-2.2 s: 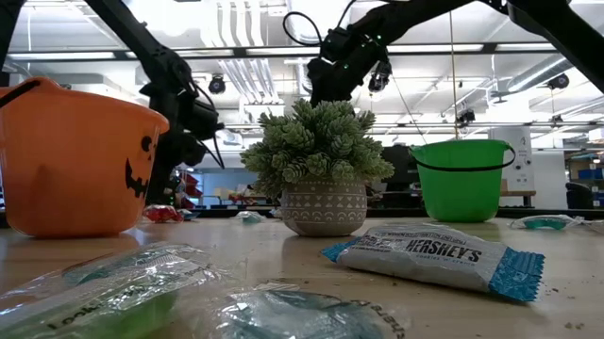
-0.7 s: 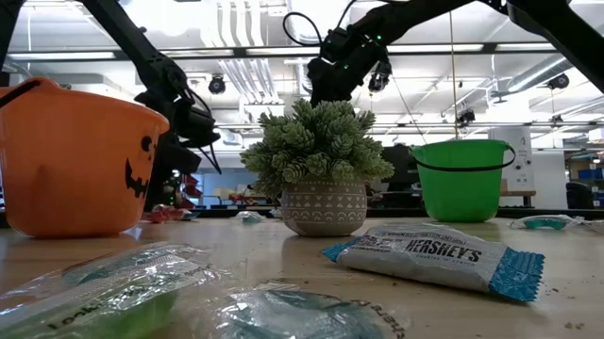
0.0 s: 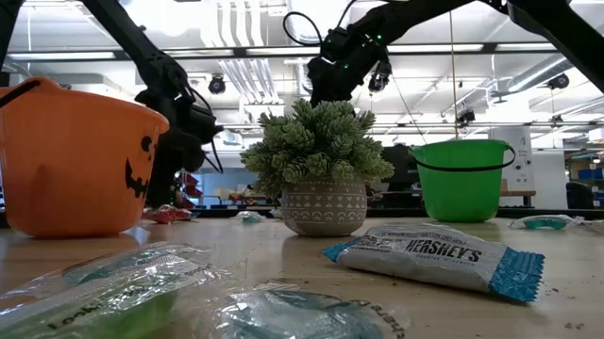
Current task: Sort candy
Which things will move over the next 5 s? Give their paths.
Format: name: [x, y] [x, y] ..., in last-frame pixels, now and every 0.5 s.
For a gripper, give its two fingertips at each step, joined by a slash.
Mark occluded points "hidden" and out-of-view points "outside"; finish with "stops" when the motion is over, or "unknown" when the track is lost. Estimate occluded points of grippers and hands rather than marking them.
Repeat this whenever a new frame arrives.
red wrapped candy: [167, 215] [168, 214] [168, 198] [158, 153] [139, 98] hidden hidden hidden hidden hidden hidden
robot's left gripper: [152, 206]/[157, 203] [149, 220]/[158, 217] [158, 204]/[159, 204] [148, 154]/[149, 153] [133, 106]/[133, 106] [90, 66]/[90, 66] [83, 66]/[75, 53] [86, 69]/[76, 53] [85, 69]/[76, 53] [87, 68]/[80, 52] [92, 57]/[83, 40]
robot's right gripper: [304, 115]/[310, 125] [308, 115]/[314, 125] [310, 109]/[315, 119] [321, 114]/[327, 126] [324, 111]/[333, 124] [325, 88]/[333, 104] [337, 63]/[348, 76] [389, 38]/[402, 51] [422, 10]/[439, 26] [523, 13]/[550, 21] [585, 17]/outside

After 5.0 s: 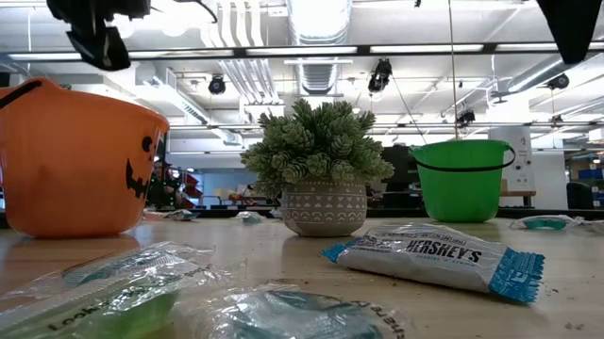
robot's left gripper: [92, 57]/[83, 40] [98, 29]/[86, 12] [91, 24]/[79, 7] [91, 24]/[79, 7] [90, 24]/[79, 7] [90, 23]/[78, 5] [90, 23]/[79, 5] [85, 25]/[73, 7] [130, 6]/outside outside outside
robot's right gripper: [585, 17]/outside outside outside outside outside outside outside outside outside outside outside

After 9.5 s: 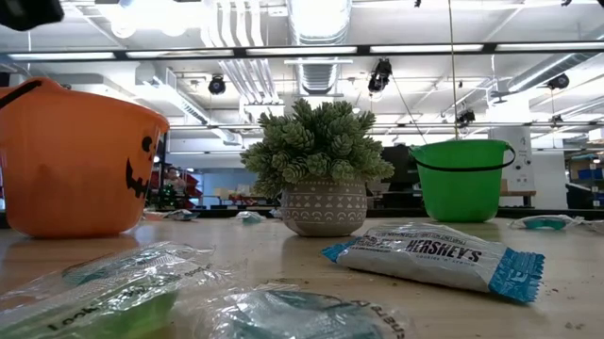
robot's left gripper: outside outside outside outside [110, 3]/outside [120, 19]/[122, 9] [116, 33]/[119, 27] [119, 30]/[121, 23] [120, 29]/[119, 24] stops
robot's right gripper: outside outside outside outside [356, 24]/[362, 30] [362, 54]/[368, 58] [363, 21]/[371, 38] outside outside outside outside

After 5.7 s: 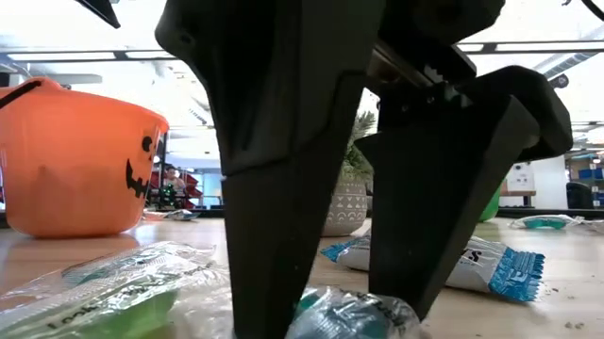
teal candy in clear wrapper: [316, 316] [394, 292] [312, 115] hidden hidden hidden hidden hidden hidden hidden hidden
robot's left gripper: [118, 29]/[114, 24] [118, 29]/[114, 24] [119, 27]/[114, 21] outside outside outside outside outside outside outside outside
robot's right gripper: [264, 42]/[395, 138] [374, 70]/[380, 74] outside outside outside outside outside outside outside outside outside

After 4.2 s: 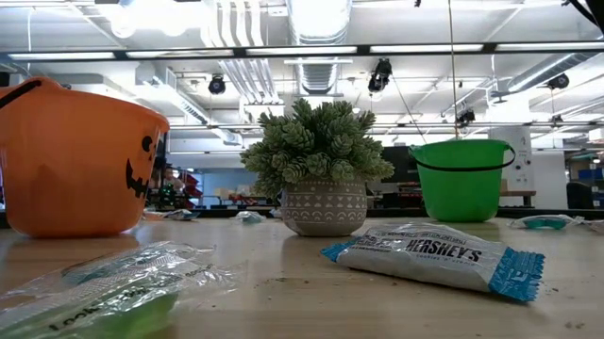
robot's left gripper: outside outside outside outside outside outside outside [139, 6]/outside [125, 3]/outside stops
robot's right gripper: outside outside outside outside outside/[327, 1] [313, 35]/[320, 43] [307, 76]/[315, 82] [308, 139]/[318, 143] [304, 161]/[316, 165] [311, 189]/[324, 191] [315, 204]/[329, 207]

